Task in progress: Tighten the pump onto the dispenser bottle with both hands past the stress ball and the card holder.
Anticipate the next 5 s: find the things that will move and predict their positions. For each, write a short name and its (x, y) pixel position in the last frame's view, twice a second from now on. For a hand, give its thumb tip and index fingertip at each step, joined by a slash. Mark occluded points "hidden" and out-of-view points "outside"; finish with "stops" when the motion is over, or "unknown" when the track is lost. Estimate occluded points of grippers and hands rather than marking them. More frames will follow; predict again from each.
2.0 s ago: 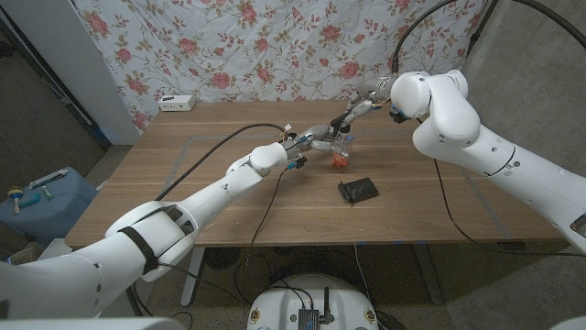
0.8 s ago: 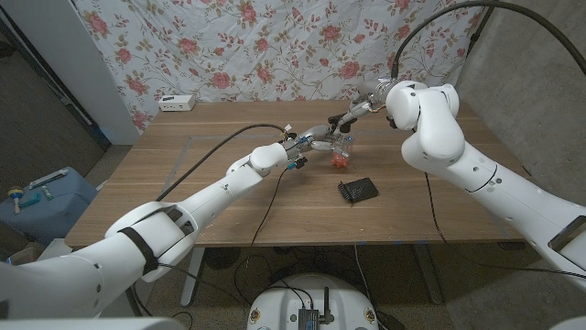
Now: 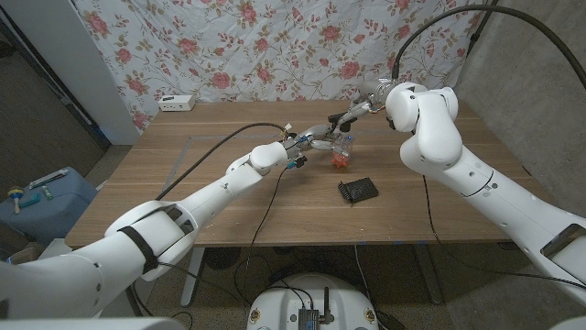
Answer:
clear dispenser bottle with black pump: (342, 144) (341, 143) (340, 143) (340, 143) (340, 141) (337, 138) (333, 134) (328, 132) (322, 133) (317, 135) (313, 137)
left robot hand: (339, 148)/(351, 138) (338, 148)/(350, 138) (337, 148)/(349, 138) (337, 148)/(348, 138) (336, 147)/(347, 136) (334, 146)/(344, 135) (331, 145)/(340, 134) (326, 145)/(335, 133) (321, 146)/(327, 134) (318, 149)/(322, 135) (315, 151)/(318, 137)
right robot hand: (337, 125)/(349, 111) (338, 124)/(349, 110) (339, 124)/(348, 109) (341, 124)/(346, 108) (347, 120)/(348, 104) (351, 113)/(352, 100) (353, 106)/(355, 94) (356, 101)/(355, 95) (361, 100)/(357, 94) (365, 105)/(357, 94) (368, 111)/(357, 95)

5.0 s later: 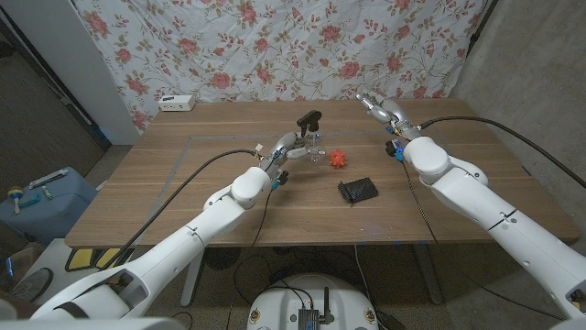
clear dispenser bottle with black pump: (313, 137) (308, 140) (303, 144) (299, 148) (297, 151) (296, 154) stops
left robot hand: (315, 151)/(318, 137) (311, 155)/(313, 140) (307, 159)/(308, 144) (304, 163)/(302, 146) (301, 166)/(299, 148) (299, 169)/(296, 150) (299, 171)/(294, 153) (299, 173)/(294, 154) (300, 175)/(295, 156) stops
right robot hand: (368, 111)/(357, 95) (368, 114)/(363, 95) (369, 115)/(371, 95) (369, 119)/(374, 101) (369, 121)/(374, 105) (368, 124)/(374, 108) (367, 125)/(372, 110) (365, 127)/(371, 113) stops

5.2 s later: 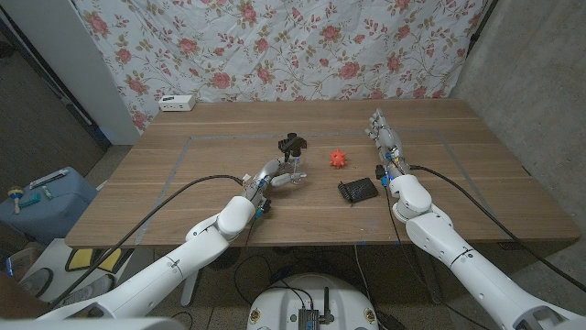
left robot hand: (300, 176)/(296, 159) (300, 176)/(296, 159) (300, 176)/(296, 159) (299, 176)/(295, 158) (298, 175)/(293, 156) (297, 173)/(292, 154) (296, 172)/(289, 152) (293, 170)/(284, 151) (287, 168)/(278, 149) (278, 165)/(271, 148) (270, 160)/(264, 145)

